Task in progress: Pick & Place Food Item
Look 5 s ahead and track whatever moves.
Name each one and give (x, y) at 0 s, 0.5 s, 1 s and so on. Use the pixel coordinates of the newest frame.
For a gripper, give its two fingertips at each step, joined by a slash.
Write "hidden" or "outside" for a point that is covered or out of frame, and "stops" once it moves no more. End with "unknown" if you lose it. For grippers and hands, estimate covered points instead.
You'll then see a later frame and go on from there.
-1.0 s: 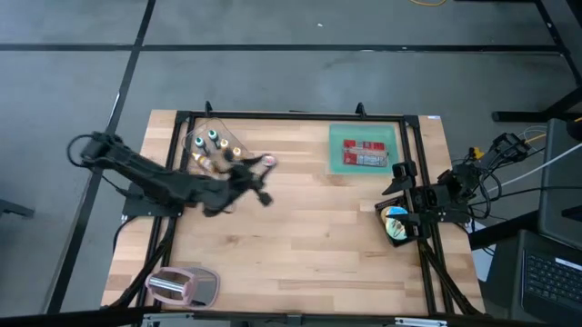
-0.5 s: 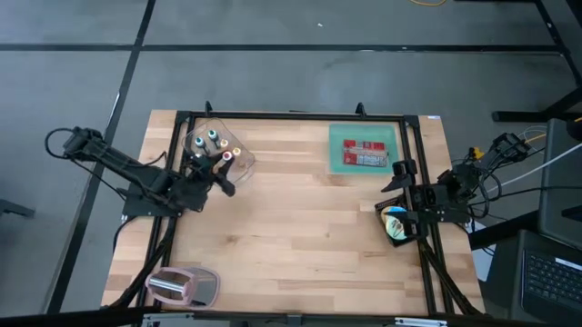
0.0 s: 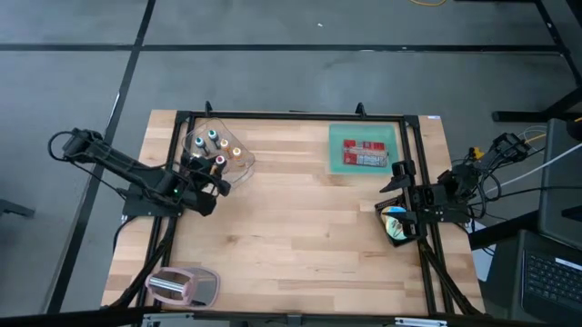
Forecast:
red bottle with pink cap: (217, 166) (221, 166) (225, 166) (228, 167) stops
robot's left gripper: (222, 157)/(227, 161) (221, 163)/(226, 166) (221, 162)/(226, 165) (219, 163)/(229, 169) (238, 161)/(245, 170) (284, 195)/(285, 206) (262, 185)/(262, 196) (244, 170)/(245, 179) (237, 203)/(234, 212) (236, 210)/(232, 219) (237, 215)/(233, 224)
robot's right gripper: (384, 213)/(380, 193) (383, 213)/(380, 192) (383, 212)/(380, 191) (383, 212)/(380, 191) (383, 212)/(380, 191) (362, 187)/(366, 169) (406, 209)/(399, 193) (426, 204)/(415, 189) (443, 241)/(427, 230) (419, 262)/(405, 252) (417, 264)/(403, 255)

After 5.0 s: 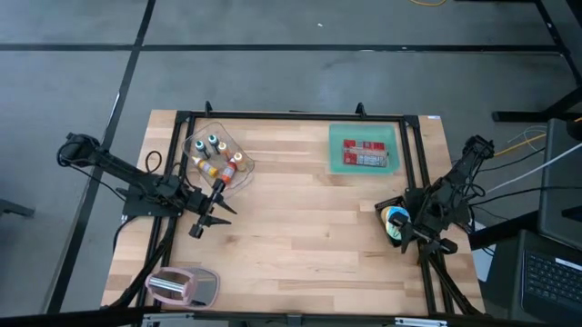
robot's left gripper: (237, 215)/(233, 224) (230, 202)/(225, 211) (228, 197)/(224, 206) stops

